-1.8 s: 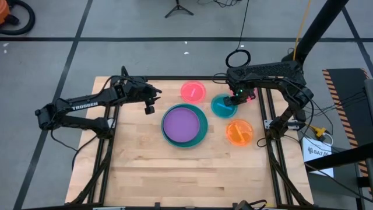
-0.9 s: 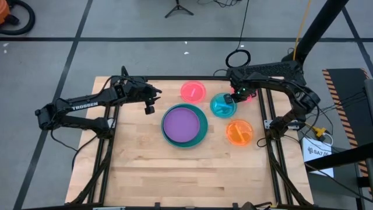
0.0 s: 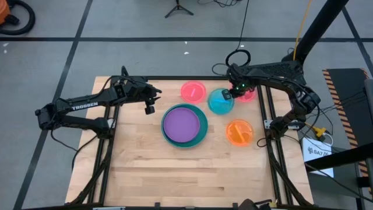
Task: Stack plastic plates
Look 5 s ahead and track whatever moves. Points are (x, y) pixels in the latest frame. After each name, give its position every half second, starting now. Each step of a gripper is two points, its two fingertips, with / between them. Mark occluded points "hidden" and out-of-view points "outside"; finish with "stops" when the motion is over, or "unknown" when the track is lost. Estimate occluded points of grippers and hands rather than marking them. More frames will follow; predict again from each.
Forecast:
translucent blue plate: (221, 101) (208, 93) (192, 103) (185, 112) (181, 119) (180, 123) stops
robot's left gripper: (159, 92)/(160, 97) (159, 92)/(160, 97) (161, 89)/(162, 94) (162, 85)/(164, 90) (160, 82)/(162, 87) (160, 83)/(162, 88) stops
robot's right gripper: (232, 96)/(232, 96) (220, 88)/(220, 88) (204, 97)/(204, 97) (195, 108)/(195, 108) (191, 113)/(191, 113) (191, 114)/(191, 114) (190, 115)/(192, 113) (210, 108)/(212, 107) (229, 95)/(231, 94) (232, 94)/(234, 93) (231, 92)/(233, 91)

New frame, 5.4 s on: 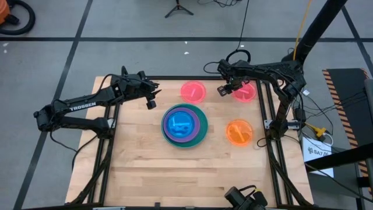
translucent pink plate: (244, 91) (244, 91) (244, 91) (243, 91) (234, 93) (215, 97) (196, 102) (182, 113) (178, 119) stops
robot's right gripper: (230, 92)/(234, 90) (230, 94)/(234, 92) (231, 94)/(234, 92) (233, 94)/(234, 94) (230, 95)/(230, 95) (220, 99)/(220, 99) (197, 114)/(197, 114) (185, 125)/(185, 125) (185, 131)/(185, 131) stops

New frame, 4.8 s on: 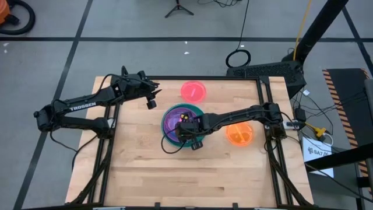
robot's right gripper: (186, 131)/(185, 130) (186, 133)/(185, 129) (194, 118)/(195, 114) (202, 96)/(204, 93) (202, 86)/(205, 84) (202, 89)/(205, 88) (204, 87)/(207, 86) (203, 90)/(206, 89) (203, 90)/(205, 89) stops

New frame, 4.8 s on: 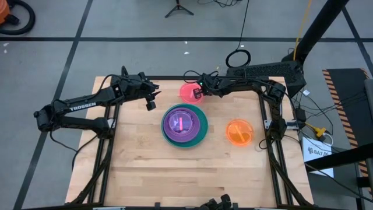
robot's right gripper: (203, 89)/(203, 89) (202, 88)/(202, 88) (202, 85)/(202, 85) (200, 81)/(200, 81) (197, 82)/(197, 82) (200, 88)/(201, 88) (201, 90)/(205, 90) stops

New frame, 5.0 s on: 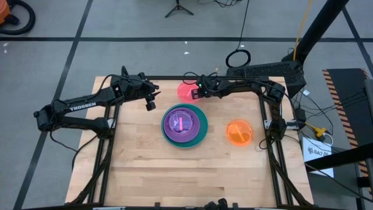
translucent pink plate: (189, 92) (188, 92) (188, 92) (186, 93) (186, 93) (185, 92) (185, 92) (184, 90) (182, 91) (177, 112) (178, 121)
robot's right gripper: (199, 92)/(202, 91) (198, 92)/(201, 92) (198, 91)/(199, 91) (197, 90)/(197, 90) (196, 89)/(197, 89) (196, 88)/(196, 88) (196, 88)/(196, 88) (194, 83)/(194, 83) (192, 79)/(192, 79) (184, 105)/(184, 105) (183, 110)/(184, 109)

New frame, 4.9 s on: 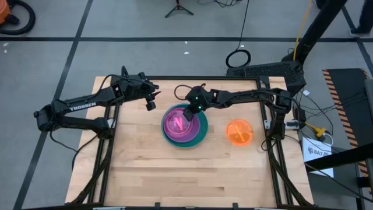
translucent orange plate: (240, 132) (240, 132) (240, 132) (240, 132) (240, 132) (240, 132) (240, 132) (240, 133) (239, 132) (236, 128) (231, 121)
robot's right gripper: (183, 110)/(184, 109) (185, 111)/(188, 109) (188, 115)/(191, 113) (202, 129)/(205, 127) (228, 134)/(232, 132) (226, 141)/(229, 139) (227, 140)/(231, 138) (227, 139)/(229, 138) (229, 138)/(229, 138) (228, 133)/(228, 133) (224, 126)/(224, 126)

